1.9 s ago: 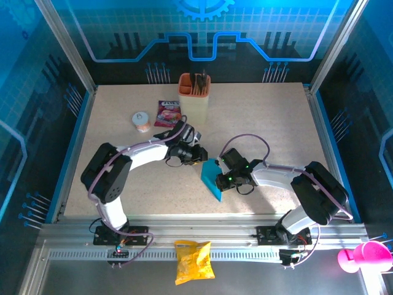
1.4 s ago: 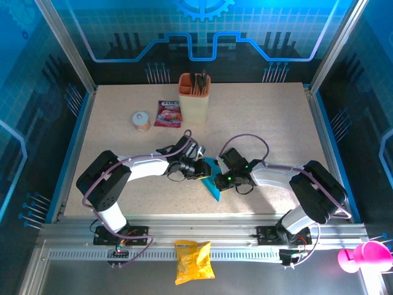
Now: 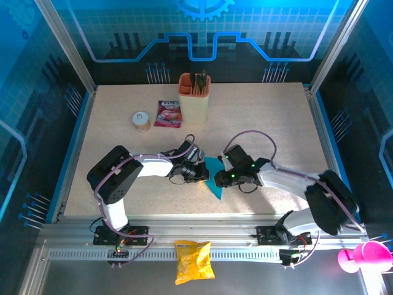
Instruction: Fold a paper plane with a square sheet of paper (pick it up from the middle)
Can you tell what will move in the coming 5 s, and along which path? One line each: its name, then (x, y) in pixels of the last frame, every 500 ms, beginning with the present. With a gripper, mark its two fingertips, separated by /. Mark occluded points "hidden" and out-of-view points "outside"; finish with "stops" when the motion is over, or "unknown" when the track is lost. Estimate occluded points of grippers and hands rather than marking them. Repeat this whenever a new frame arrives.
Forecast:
blue folded paper: (214, 175) (214, 174) (214, 174) (214, 174) (209, 173) (203, 171) (198, 169) (194, 169) (192, 168) (192, 168) (188, 171)
robot's left gripper: (207, 179)/(208, 178) (207, 179)/(208, 178) (207, 179)/(208, 178) (207, 178)/(208, 178) (206, 179)/(207, 179) (201, 180)/(201, 180) (194, 174)/(194, 174) (191, 176)/(192, 176) (191, 176)/(191, 176) (191, 176)/(191, 176) (186, 179)/(186, 179)
robot's right gripper: (217, 181)/(222, 180) (210, 190)/(211, 190) (211, 192)/(211, 192) (214, 195)/(214, 195) (219, 196)/(219, 196) (221, 196)/(221, 196) (232, 197)/(232, 197) (213, 185)/(213, 185) (210, 181)/(210, 181) stops

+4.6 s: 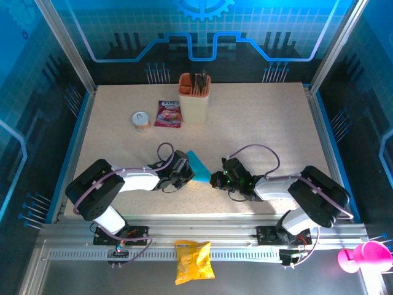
blue folded paper: (192, 168) (187, 172) stops
robot's left gripper: (191, 176)/(191, 176) (186, 180)/(186, 180) (198, 180)/(199, 180) (200, 181)/(200, 181) (196, 182)/(196, 182) (185, 182)/(186, 182) (168, 188)/(168, 188) (191, 172)/(191, 172) (189, 181)/(189, 181) stops
robot's right gripper: (212, 179)/(212, 179) (211, 180)/(211, 180) (211, 180)/(211, 180) (211, 180)/(211, 180) (211, 180)/(211, 180) (210, 180)/(210, 180) (210, 180)/(210, 180) (210, 179)/(210, 180) (210, 178)/(210, 178) (203, 175)/(203, 175) (199, 178)/(199, 178)

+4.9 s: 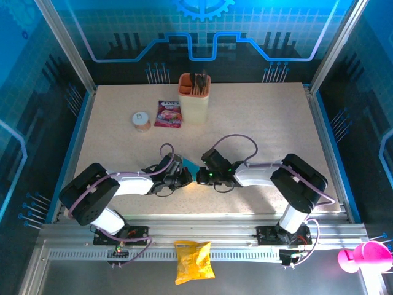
blue folded paper: (185, 171) (186, 170) (189, 170) (193, 171) (196, 174) (197, 176) (194, 175) (192, 173) (193, 175) stops
robot's left gripper: (190, 179)/(191, 179) (191, 178)/(191, 178) (193, 178)/(193, 178) (195, 178)/(195, 178) (196, 185)/(196, 185) (197, 185)/(197, 185) (193, 185)/(193, 185) (177, 183)/(177, 183) (178, 180)/(181, 179) (178, 186)/(184, 182) (180, 191)/(186, 186)
robot's right gripper: (199, 178)/(199, 178) (201, 177)/(201, 177) (214, 175)/(214, 175) (237, 177)/(237, 177) (213, 182)/(213, 182) (209, 183)/(209, 183) (208, 182)/(209, 182) (207, 181)/(208, 181) (208, 186)/(208, 186) (205, 183)/(205, 183) (206, 182)/(206, 182)

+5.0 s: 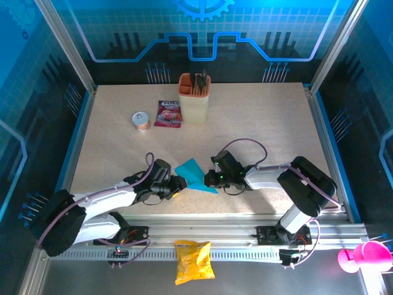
robot's left gripper: (180, 191)/(186, 186) (184, 188)/(191, 183) (185, 186)/(191, 182) (183, 187)/(189, 182) (185, 185)/(191, 181) (187, 180)/(193, 176) (187, 182)/(190, 180) (187, 182)/(187, 182) (187, 182)/(187, 182) (187, 181)/(187, 181) (187, 179)/(187, 179)

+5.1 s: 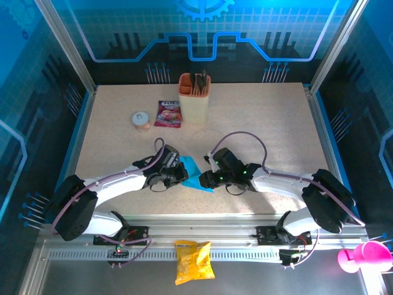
robot's left gripper: (186, 177)/(187, 177) (188, 176)/(188, 176) (187, 176)/(188, 176) (187, 176)/(187, 176) (187, 176)/(187, 176) (188, 174)/(188, 174) (187, 173)/(187, 172) (186, 168)/(190, 166) (178, 174)/(179, 174) (189, 179)/(190, 179) (196, 175)/(196, 175)
robot's right gripper: (201, 181)/(206, 179) (195, 191)/(202, 185) (200, 189)/(205, 185) (204, 190)/(206, 189) (205, 190)/(205, 190) (202, 189)/(202, 189) (200, 189)/(200, 189) stops

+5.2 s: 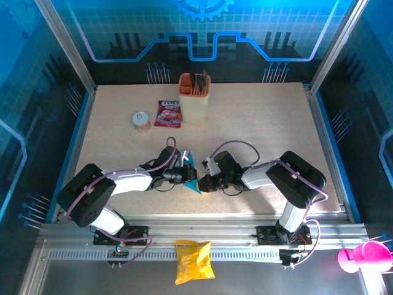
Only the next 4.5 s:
robot's left gripper: (197, 176)/(197, 176) (197, 172)/(198, 172) (194, 170)/(194, 170) stops
robot's right gripper: (198, 190)/(198, 190) (198, 189)/(198, 189) (198, 189)/(198, 189) (198, 189)/(198, 189) (206, 192)/(207, 192) (193, 182)/(193, 182) (194, 186)/(194, 186) (195, 187)/(195, 187) (201, 192)/(201, 192) (213, 196)/(213, 196)

